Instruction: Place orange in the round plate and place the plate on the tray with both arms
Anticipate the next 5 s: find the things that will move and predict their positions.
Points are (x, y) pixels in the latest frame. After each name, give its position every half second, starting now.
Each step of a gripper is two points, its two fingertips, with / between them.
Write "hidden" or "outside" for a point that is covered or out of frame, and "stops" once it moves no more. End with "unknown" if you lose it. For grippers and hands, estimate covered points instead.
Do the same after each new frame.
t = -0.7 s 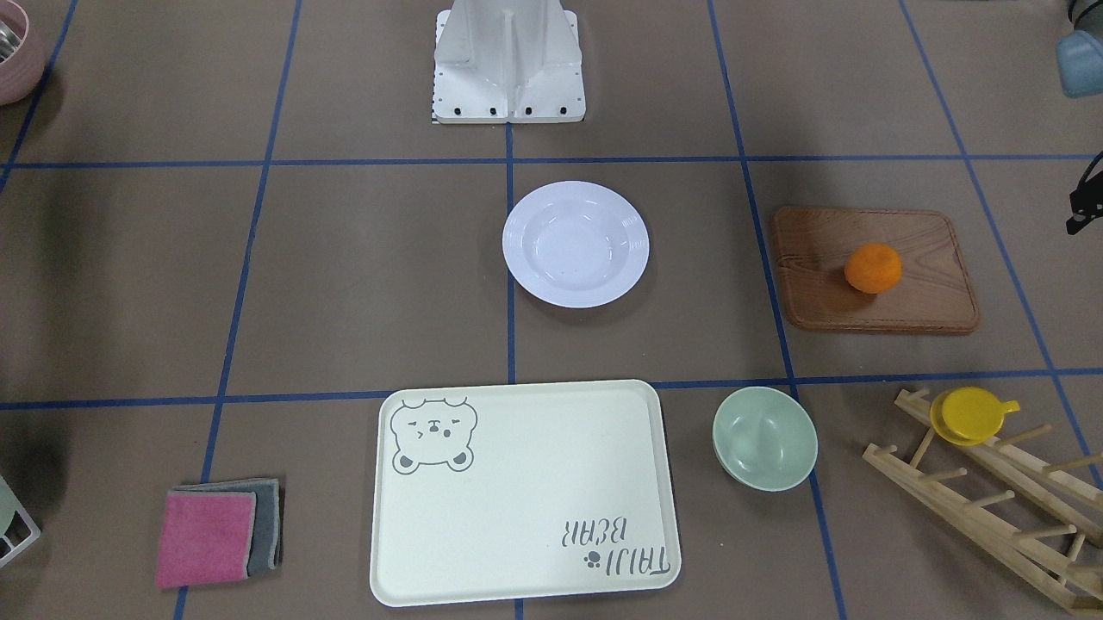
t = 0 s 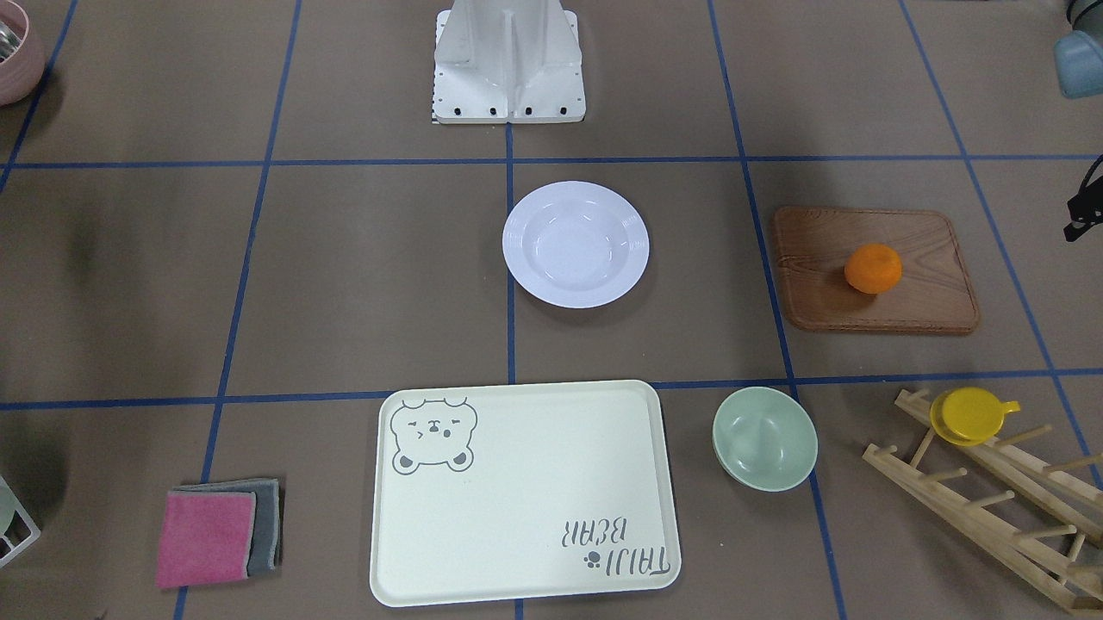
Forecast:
orange: (874, 269) (874, 269) (874, 269) (874, 269) (874, 269) (874, 269) (874, 269) (843, 265) (754, 254) (675, 240) (640, 229)
robot's left gripper: outside/(1071, 237) (1097, 256)/(1031, 253) (1016, 267)/(956, 267) (968, 268)/(912, 271) (928, 266)/(875, 273) (917, 265)/(864, 273) (900, 265)/(849, 274) (884, 266)/(840, 273) (812, 260)/(768, 270) (688, 231)/(645, 242) (660, 220)/(616, 229)
robot's right gripper: outside (142, 275)/(70, 304) (246, 248)/(191, 277) (330, 256)/(291, 277) (394, 242)/(363, 262) (406, 235)/(376, 255) (411, 234)/(380, 254) (437, 229)/(406, 250) (502, 212)/(472, 234) (508, 215)/(478, 237) (524, 222)/(494, 243)

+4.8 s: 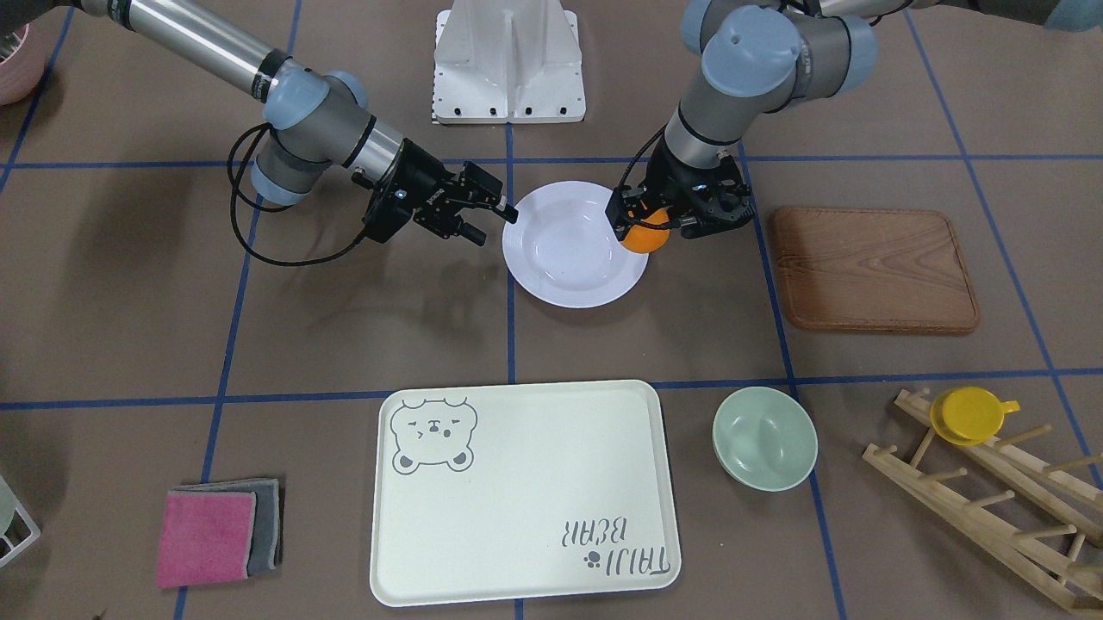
orange: (645, 229) (633, 230) (622, 230) (611, 236) (607, 289) (602, 342) (586, 400) (530, 476) (512, 485) (495, 479) (482, 475)
white round plate: (576, 245) (580, 243) (585, 241) (589, 244) (582, 283) (576, 323) (560, 370) (510, 441) (497, 458) stops
robot's left gripper: (667, 223)/(623, 233) (653, 216)/(608, 225) (651, 214)/(602, 223) (650, 213)/(599, 221) (663, 209)/(609, 215) (765, 207)/(706, 201) (834, 216)/(771, 207) (865, 220)/(801, 210) (873, 221)/(809, 211) (878, 222)/(814, 212) (937, 232)/(871, 218)
robot's right gripper: (516, 219)/(486, 241) (531, 224)/(502, 243) (543, 229)/(517, 246) (542, 230)/(536, 234) (546, 221)/(545, 222) (540, 242)/(539, 243) (509, 343)/(509, 343) (469, 399)/(468, 399) (466, 406)/(450, 400) (435, 390)/(379, 381) (243, 394)/(163, 402)

